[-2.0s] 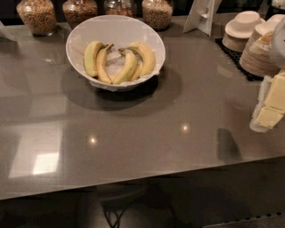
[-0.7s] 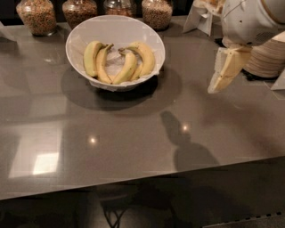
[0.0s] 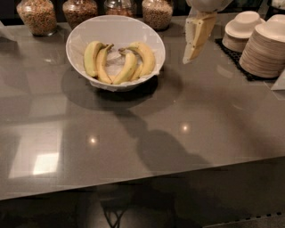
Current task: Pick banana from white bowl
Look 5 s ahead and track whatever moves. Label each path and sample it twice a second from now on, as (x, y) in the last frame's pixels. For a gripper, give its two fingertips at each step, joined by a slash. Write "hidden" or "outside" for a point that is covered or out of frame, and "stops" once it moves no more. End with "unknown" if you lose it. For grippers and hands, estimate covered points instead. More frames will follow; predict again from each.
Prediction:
robot gripper: (186, 62)/(175, 0) (186, 61)/(173, 0) (170, 55)/(149, 0) (150, 48)/(120, 0) (133, 45)/(93, 0) (119, 51)/(72, 15) (105, 55)/(73, 39) (90, 58)/(82, 52) (88, 60)/(76, 51) (92, 60)/(70, 47) (98, 57)/(72, 41)

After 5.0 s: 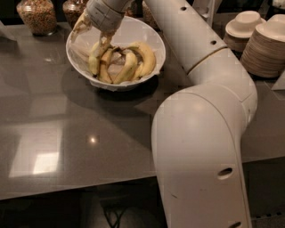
robot gripper: (98, 57)/(72, 41) (106, 45)/(82, 30) (110, 36)/(89, 20) (112, 38)/(90, 23) (110, 45)/(88, 29) (108, 54)/(84, 36) (107, 62)/(81, 42) (104, 63)/(79, 46) (101, 65)/(78, 49) (99, 65)/(78, 51) (99, 65)/(80, 53)

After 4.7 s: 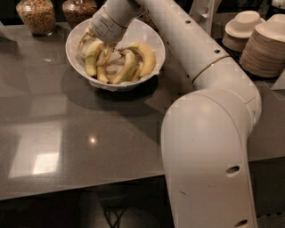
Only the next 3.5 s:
greenish-yellow banana: (93, 57) (92, 58) (92, 58) (96, 49) (100, 39) (104, 29) (114, 20) (130, 14)
slender yellow banana: (102, 65) (102, 65) (102, 65) (103, 65) (104, 64) (106, 63) (114, 60) (120, 59)
robot gripper: (99, 65)/(78, 51) (99, 65)/(81, 54) (99, 66)/(85, 56) (103, 56)/(90, 45) (108, 45)/(96, 33) (112, 35)/(101, 21) (123, 26)/(113, 12) (139, 20)/(130, 6)

